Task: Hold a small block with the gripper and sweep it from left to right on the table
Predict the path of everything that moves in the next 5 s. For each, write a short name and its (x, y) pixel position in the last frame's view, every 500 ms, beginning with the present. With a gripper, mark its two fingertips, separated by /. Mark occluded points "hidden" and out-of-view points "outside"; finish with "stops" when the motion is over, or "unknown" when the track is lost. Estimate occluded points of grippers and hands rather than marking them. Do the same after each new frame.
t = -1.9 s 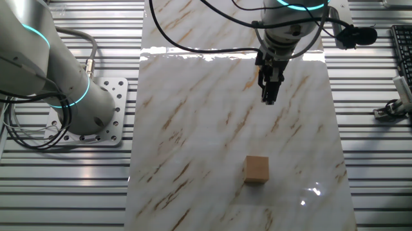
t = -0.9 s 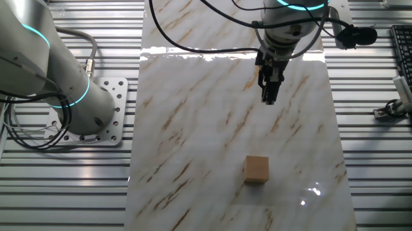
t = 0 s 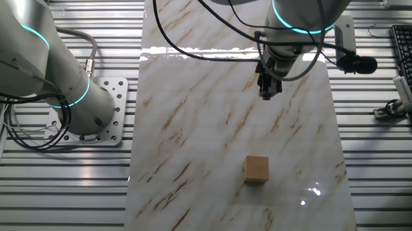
gripper: (264, 75)/(263, 95) (263, 83)/(263, 88) (263, 86)/(263, 86) (263, 89)/(263, 89) (262, 96)/(262, 96) (261, 103)/(261, 103) (260, 113)/(260, 113) (259, 121)/(259, 121) (258, 123)/(258, 123) stops

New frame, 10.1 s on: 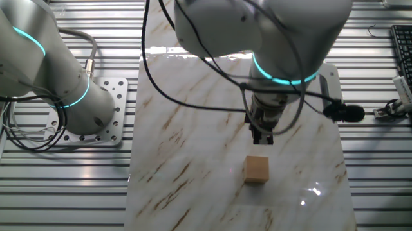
gripper: (257, 138)/(257, 138) (261, 150)/(261, 150) (261, 159)/(261, 159) (263, 161)/(263, 161) (265, 161)/(265, 161) (266, 159)/(267, 166) (268, 152)/(271, 174) (266, 148)/(271, 178) stops

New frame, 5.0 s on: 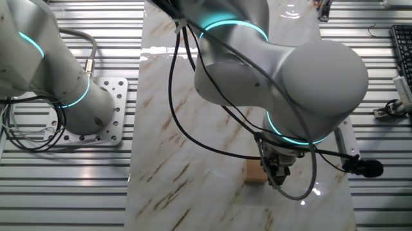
gripper: (267, 148)/(272, 178) (267, 146)/(273, 180) (266, 143)/(274, 182) (266, 144)/(273, 181) (267, 144)/(273, 182) (266, 144)/(273, 181) (266, 144)/(273, 182) (265, 149)/(272, 186) (265, 150)/(272, 187) (264, 152)/(268, 187) (262, 152)/(266, 188)

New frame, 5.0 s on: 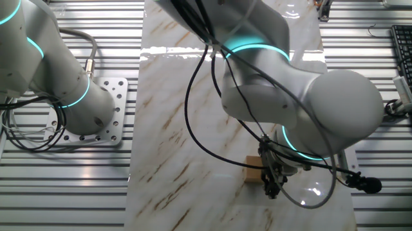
small wooden block: (256, 169) (256, 169) (256, 169) (256, 170) (256, 170) (256, 169) (257, 168) (257, 166) (258, 164) (258, 160) (258, 154)
gripper: (262, 152)/(266, 188) (260, 152)/(267, 188) (260, 157)/(265, 186) (260, 157)/(264, 185) (260, 161)/(263, 182) (260, 160)/(262, 182) (261, 159)/(263, 180) (262, 158)/(264, 178) (262, 154)/(263, 174) (262, 150)/(263, 170) (264, 144)/(264, 163)

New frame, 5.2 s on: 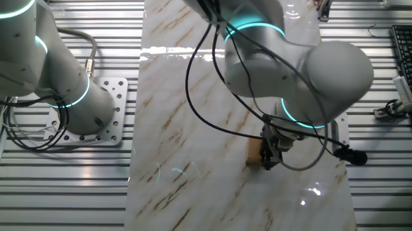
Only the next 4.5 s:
small wooden block: (258, 152) (258, 146) (258, 140) (258, 135) (257, 131) (257, 127) (255, 124) (254, 121) (254, 119) (254, 118)
gripper: (264, 142)/(263, 162) (265, 136)/(263, 154) (266, 131)/(263, 149) (265, 128)/(263, 146) (265, 123)/(262, 141) (264, 120)/(261, 138) (264, 118)/(260, 135) (263, 114)/(259, 132) stops

